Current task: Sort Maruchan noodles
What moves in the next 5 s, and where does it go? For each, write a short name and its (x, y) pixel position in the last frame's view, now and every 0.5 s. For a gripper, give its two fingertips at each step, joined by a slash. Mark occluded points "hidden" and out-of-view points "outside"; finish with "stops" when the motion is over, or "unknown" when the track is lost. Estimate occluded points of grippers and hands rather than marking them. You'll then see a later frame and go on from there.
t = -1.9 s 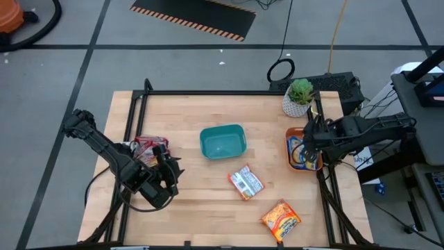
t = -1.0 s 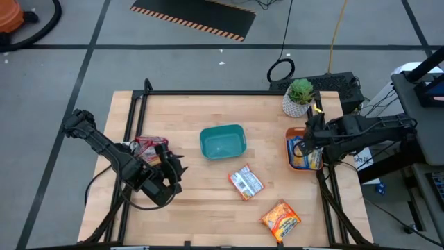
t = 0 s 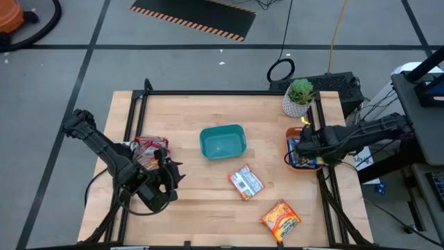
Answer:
orange Maruchan noodle packet: (246, 183) (246, 183) (246, 183) (246, 183) (246, 183) (246, 183) (246, 183) (246, 183) (243, 180) (238, 177) (233, 169)
robot's left gripper: (183, 163)/(186, 174) (184, 161)/(187, 172) (187, 163)/(189, 174) (193, 171)/(193, 182) (215, 179)/(212, 189) (227, 174)/(225, 182) (228, 171)/(227, 180) (230, 173)/(229, 182) (231, 179)/(230, 183) (231, 179)/(231, 179) (227, 157)/(226, 157)
robot's right gripper: (312, 151)/(315, 150) (303, 149)/(305, 148) (268, 141)/(269, 139) (251, 142)/(251, 140) (254, 143)/(255, 141) (255, 147)/(255, 145) stops

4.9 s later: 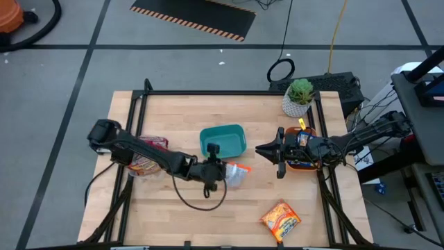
orange Maruchan noodle packet: (234, 174) (228, 151) (223, 142) (219, 142) (217, 144) (220, 146) (225, 146) stops
robot's left gripper: (228, 163)/(228, 164) (221, 135)/(221, 136) (218, 130)/(218, 131) (213, 126)/(213, 127) (214, 132)/(213, 132) (215, 129)/(214, 132) (212, 125)/(210, 134) (205, 153)/(203, 160) (205, 165)/(203, 173) (201, 172)/(200, 180) (202, 181)/(201, 189)
robot's right gripper: (255, 150)/(255, 147) (255, 150)/(255, 147) (255, 150)/(255, 147) (255, 150)/(255, 148) (255, 150)/(255, 148) (255, 150)/(255, 148) (255, 150)/(255, 148) (255, 149)/(255, 148) (249, 161)/(249, 159) (245, 186)/(245, 184) (249, 206)/(248, 204)

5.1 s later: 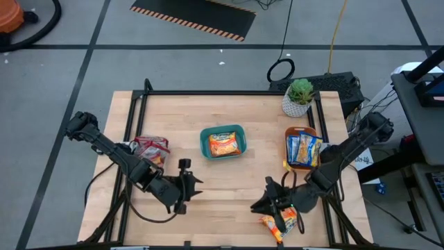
orange Maruchan noodle packet: (280, 220) (280, 220) (280, 220) (280, 220) (280, 220) (280, 220) (276, 221) (273, 221) (266, 218) (261, 194) (256, 167)
robot's left gripper: (203, 182)/(202, 191) (208, 183)/(208, 191) (214, 180)/(213, 189) (220, 167)/(221, 176) (220, 168)/(220, 177) (218, 172)/(218, 181) (219, 169)/(219, 178) (219, 169)/(219, 178) (219, 170)/(219, 179) (218, 173)/(218, 182) (221, 165)/(221, 174)
robot's right gripper: (250, 211)/(250, 208) (265, 227)/(264, 224) (285, 241)/(285, 238) (295, 236)/(295, 234) (304, 226)/(305, 224) (300, 230)/(303, 220) (297, 226)/(297, 217) (291, 221)/(291, 220) (280, 212)/(280, 212) (266, 187)/(266, 187) (260, 159)/(260, 159)

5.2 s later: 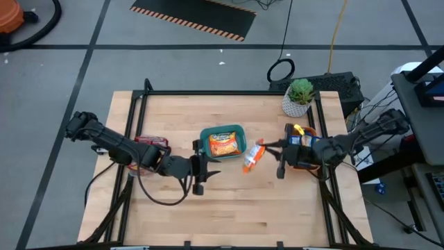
orange Maruchan noodle packet: (254, 156) (250, 137) (250, 133) (247, 133) (245, 134) (243, 136) (237, 135) (232, 134) (229, 135) (227, 137) (222, 139)
robot's left gripper: (221, 162)/(221, 171) (222, 137)/(225, 154) (235, 133)/(241, 150) (245, 130)/(252, 146) (244, 128)/(248, 136) (239, 131)/(242, 138) (225, 125)/(228, 132) (223, 125)/(226, 132) (220, 124)/(222, 131) (219, 127)/(221, 134) (219, 128)/(222, 140)
robot's right gripper: (259, 146)/(259, 146) (256, 126)/(256, 126) (258, 121)/(258, 121) (254, 124)/(254, 124) (253, 126)/(253, 126) (262, 125)/(263, 122) (267, 128)/(270, 122) stops

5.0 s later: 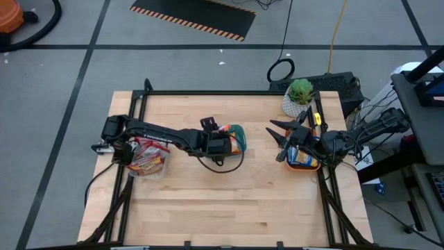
orange Maruchan noodle packet: (222, 139) (223, 143) (226, 146) (227, 147) (228, 140) (228, 134) stops
robot's left gripper: (218, 127)/(221, 139) (226, 136)/(228, 148) (240, 145)/(240, 159) (225, 169)/(218, 180) (228, 154)/(224, 166) (232, 143)/(229, 155) (222, 133)/(222, 146) (195, 123)/(196, 126) (181, 131)/(182, 134) (176, 134)/(176, 137) (175, 139)/(175, 142)
robot's right gripper: (266, 128)/(270, 122) (266, 128)/(270, 122) (265, 130)/(269, 124) (264, 135)/(266, 129) (264, 135)/(267, 128) (263, 138)/(265, 131) (256, 152)/(257, 146) (256, 150)/(256, 149) (256, 153)/(256, 153) (260, 160)/(260, 160) (268, 161)/(268, 161)

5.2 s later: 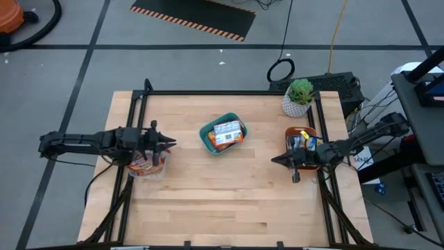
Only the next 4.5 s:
robot's right gripper: (271, 160)/(271, 160) (275, 155)/(275, 155) (275, 147)/(275, 147) (279, 146)/(279, 145) (281, 156)/(281, 156) (280, 157)/(280, 156) (280, 154)/(280, 154) (280, 154)/(280, 154) (280, 154)/(280, 154) (281, 162)/(281, 161)

